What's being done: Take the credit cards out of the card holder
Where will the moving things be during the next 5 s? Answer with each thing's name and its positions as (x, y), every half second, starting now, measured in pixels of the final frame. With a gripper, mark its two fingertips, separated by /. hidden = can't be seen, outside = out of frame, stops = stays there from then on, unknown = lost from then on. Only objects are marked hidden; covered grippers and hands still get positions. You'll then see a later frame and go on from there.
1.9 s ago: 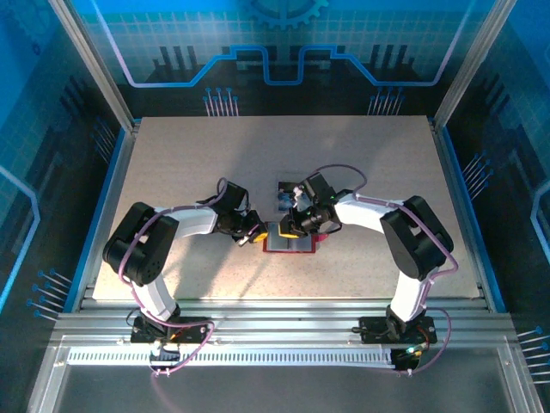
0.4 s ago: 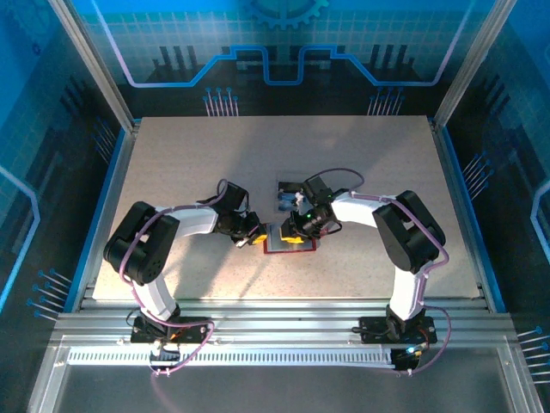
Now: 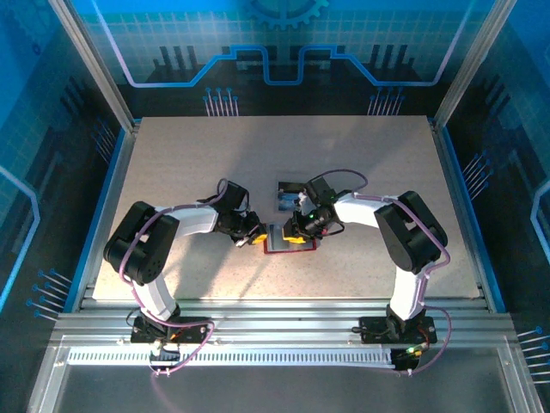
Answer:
robot's left gripper: (264, 238)/(265, 237) (268, 232)/(271, 229) (270, 236)/(277, 230) (270, 238)/(277, 231) (273, 237)/(278, 233) (276, 232)/(282, 226) (291, 226)/(301, 219) (300, 231)/(310, 225) (299, 231)/(309, 225) (281, 229)/(289, 222) (271, 234)/(275, 231)
robot's right gripper: (285, 238)/(290, 240) (285, 238)/(290, 240) (284, 238)/(289, 240) (284, 238)/(288, 240) (283, 237)/(288, 240) (291, 228)/(295, 232) (307, 220)/(312, 224) (313, 222)/(318, 226) (312, 223)/(317, 227) (296, 227)/(301, 230) (283, 229)/(287, 232)

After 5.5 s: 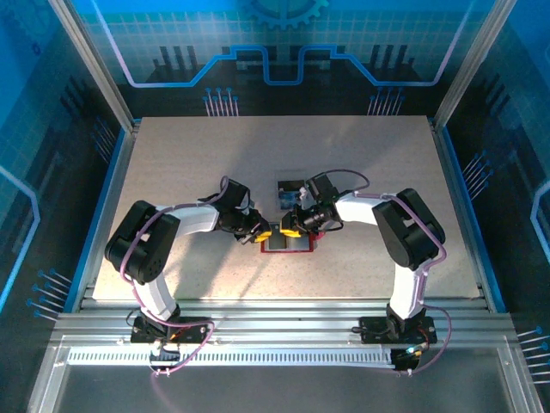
robot's right gripper: (281, 230)/(285, 233) (282, 233)/(286, 235) (285, 233)/(290, 235) (287, 233)/(291, 235) (288, 233)/(293, 235) (292, 230)/(296, 233) (292, 234)/(296, 236) stops

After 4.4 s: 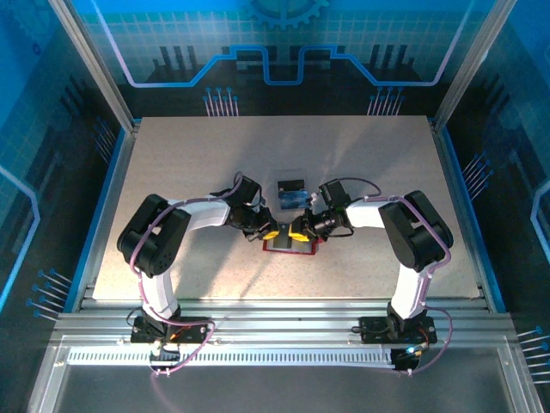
black credit card: (283, 237) (283, 237) (283, 236) (284, 236) (286, 236) (293, 235) (298, 235) (297, 233) (297, 231) (301, 221) (305, 204)
robot's left gripper: (276, 235)/(277, 233) (276, 235)/(277, 234) (276, 235)/(278, 234) (276, 235)/(278, 234) (276, 235)/(278, 234) (276, 235)/(278, 234) (276, 235)/(278, 234) (276, 235)/(278, 234) (276, 235)/(278, 234) (272, 235)/(275, 233) (266, 242)/(270, 240)
robot's right gripper: (290, 234)/(293, 237) (290, 234)/(294, 237) (289, 234)/(293, 237) (291, 236)/(292, 236) (294, 234)/(295, 234) (305, 236)/(305, 236) (308, 233)/(308, 233) (300, 230)/(302, 232) (301, 231)/(302, 232) (305, 221)/(306, 221) (311, 202)/(312, 202)

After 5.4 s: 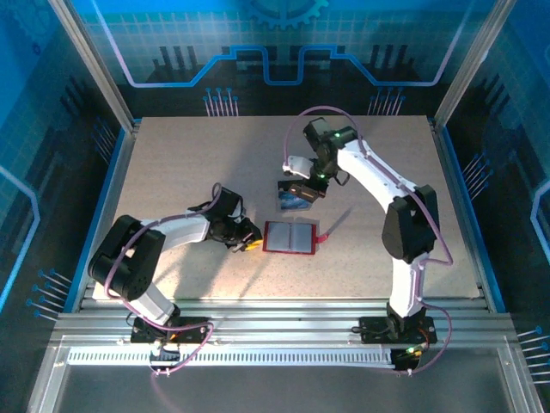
black credit card: (303, 193) (297, 187) (294, 184) stops
robot's left gripper: (257, 244)/(261, 241) (250, 246)/(254, 243) (247, 250)/(251, 247) (247, 249)/(251, 246) (247, 249)/(251, 246) (247, 249)/(251, 246) (256, 237)/(259, 233) (265, 232)/(268, 229) (266, 234)/(268, 233) stops
robot's right gripper: (306, 192)/(307, 192) (302, 181)/(302, 181) (295, 181)/(295, 180) (296, 184)/(296, 183) (295, 181)/(295, 177) (293, 183)/(293, 177) (294, 190)/(297, 185) (296, 211)/(300, 209) (282, 224)/(284, 224) (277, 230)/(280, 231) (279, 237)/(284, 239)

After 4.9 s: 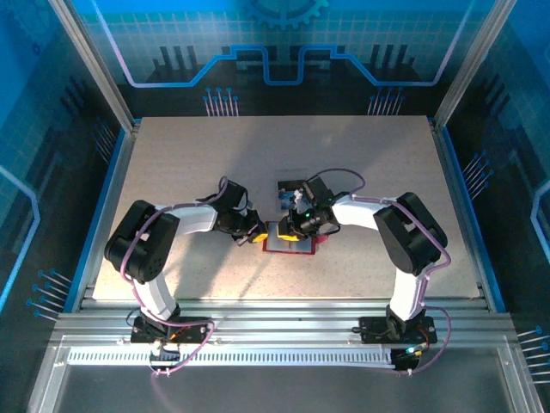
red card holder: (290, 237) (292, 238) (294, 238) (297, 238) (303, 238) (304, 238) (304, 238) (304, 238) (304, 238) (300, 238) (296, 237)
robot's left gripper: (265, 236)/(267, 235) (265, 237)/(266, 236) (265, 239)/(266, 238) (267, 242)/(269, 241) (268, 242)/(269, 241) (281, 240)/(282, 239) (281, 242)/(282, 241) (279, 243)/(281, 241) (278, 243)/(280, 241) (275, 241)/(276, 240) (268, 239)/(273, 235)
robot's right gripper: (278, 235)/(283, 237) (282, 240)/(288, 241) (283, 240)/(288, 241) (285, 240)/(291, 242) (293, 240)/(300, 241) (288, 242)/(295, 243) (287, 242)/(294, 242) (289, 241)/(295, 242) (293, 240)/(299, 241) stops

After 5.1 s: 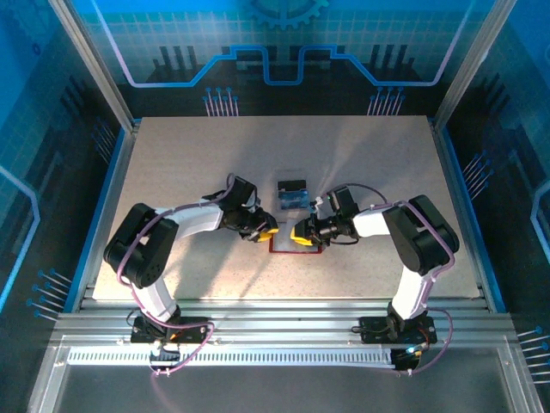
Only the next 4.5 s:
red card holder: (296, 237) (293, 237) (293, 237) (293, 237) (293, 237) (293, 237) (291, 237) (290, 237) (288, 237) (279, 237)
robot's left gripper: (271, 236)/(277, 231) (279, 238)/(286, 233) (283, 234)/(288, 230) (288, 232)/(294, 227) (297, 225)/(306, 218) (306, 230)/(317, 222) (305, 232)/(316, 224) (306, 232)/(316, 224) (296, 217)/(307, 209) (272, 224)/(282, 216)
robot's right gripper: (292, 237)/(295, 240) (290, 235)/(293, 238) (290, 235)/(293, 238) (298, 223)/(303, 226) (322, 221)/(330, 223) (323, 229)/(330, 231) (325, 231)/(332, 233) (328, 232)/(335, 234) (324, 235)/(325, 235) (315, 234)/(317, 235)

